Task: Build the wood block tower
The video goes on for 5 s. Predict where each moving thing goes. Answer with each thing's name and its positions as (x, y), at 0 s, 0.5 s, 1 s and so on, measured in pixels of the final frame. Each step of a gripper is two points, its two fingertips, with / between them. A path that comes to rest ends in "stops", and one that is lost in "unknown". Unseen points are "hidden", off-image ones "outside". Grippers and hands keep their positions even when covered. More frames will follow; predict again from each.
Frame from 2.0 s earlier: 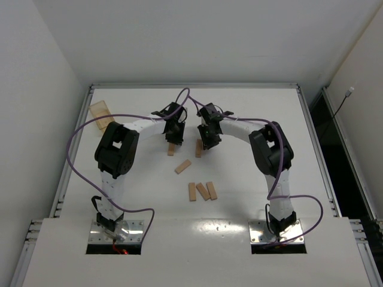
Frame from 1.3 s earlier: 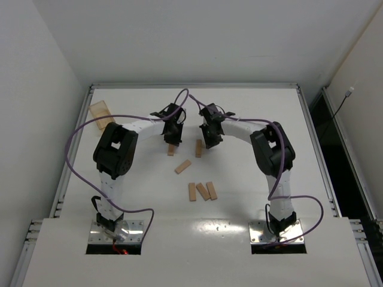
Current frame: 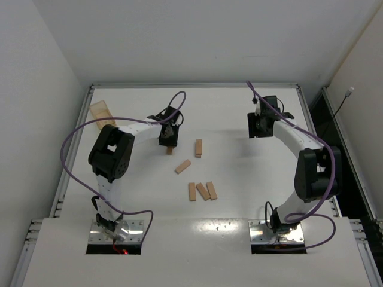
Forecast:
wood block: (170, 146) (170, 150) (184, 141) (193, 142) (197, 143) stops
robot's left gripper: (170, 146)/(174, 146) (170, 149)/(173, 150) (186, 137)/(189, 137) (192, 143)/(195, 143) (197, 143)/(200, 143) (197, 146)/(201, 145) (198, 144)/(202, 144) (198, 144)/(204, 145) (192, 144)/(206, 145) (194, 149)/(204, 149) (196, 152)/(207, 153)
robot's right gripper: (250, 136)/(257, 135) (249, 138)/(256, 137) (248, 139)/(255, 138) (248, 139)/(255, 138) (245, 139)/(258, 138) stops

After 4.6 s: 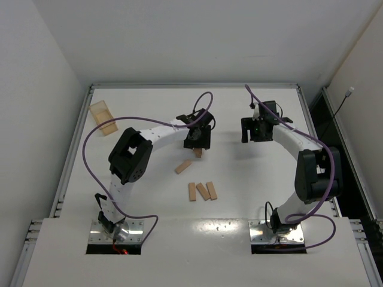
wood block: (183, 166) (183, 166) (183, 166) (183, 166) (183, 166) (183, 166) (183, 166) (183, 166) (183, 166) (190, 148) (198, 133)
robot's left gripper: (195, 149)/(206, 149) (196, 152)/(206, 153) (200, 150)/(203, 150) (193, 148)/(209, 150) (193, 133)/(212, 137) (174, 150)/(189, 158) (176, 165)/(187, 173) (180, 164)/(188, 171) (183, 166)/(187, 169) (186, 160)/(188, 161) (200, 132)/(203, 133)

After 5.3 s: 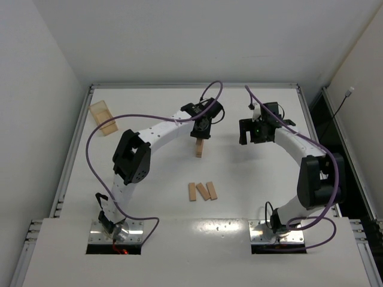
robot's left gripper: (200, 137)/(203, 138) (201, 141)/(203, 141) (200, 142)/(203, 142) (195, 142)/(208, 145) (196, 144)/(209, 146) (196, 148)/(205, 150) (198, 147)/(201, 148) (191, 145)/(208, 149) (192, 124)/(211, 129) (172, 179)/(182, 182) (181, 186)/(191, 190)

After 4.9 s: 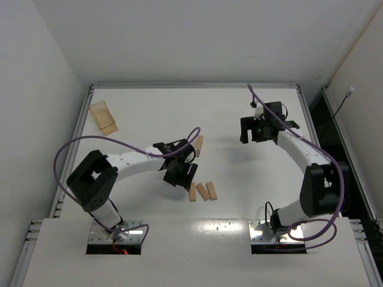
wood block: (192, 192) (192, 192) (188, 191) (181, 188) (176, 160) (171, 144) (173, 141) hidden hidden hidden hidden
robot's left gripper: (178, 187)/(189, 190) (186, 187)/(197, 191) (186, 186)/(192, 189) (183, 185)/(186, 186) (178, 156)/(181, 156) (172, 138)/(174, 138) (168, 136)/(179, 138) (163, 144)/(174, 145) (170, 144)/(178, 145) (173, 144)/(181, 145) (175, 141)/(178, 142)

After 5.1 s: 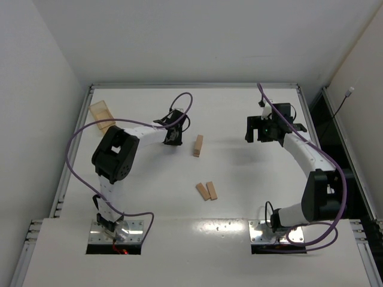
robot's left gripper: (174, 143)/(177, 143) (178, 136)/(181, 136) (193, 146)/(196, 147) (194, 145)/(197, 145) (196, 145)/(199, 146) (196, 146)/(199, 146) (197, 146)/(200, 146) (194, 145)/(204, 147) (196, 142)/(206, 144) stops

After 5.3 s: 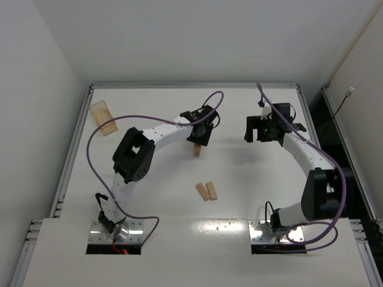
robot's left gripper: (197, 142)/(203, 144) (198, 143)/(201, 144) (197, 143)/(203, 145) (195, 147)/(203, 149) (196, 152)/(202, 153) (198, 152)/(201, 153) (194, 151)/(207, 155) (198, 130)/(212, 134) (162, 100)/(185, 100) (126, 103)/(148, 100) (119, 106)/(141, 102)
robot's right gripper: (245, 137)/(261, 136) (245, 138)/(261, 136) (245, 138)/(261, 137) (245, 138)/(261, 136) (245, 138)/(261, 136) (245, 138)/(261, 137) (245, 138)/(261, 136) (245, 138)/(261, 136) (217, 149)/(226, 144) (205, 182)/(210, 178) (212, 187)/(217, 183)

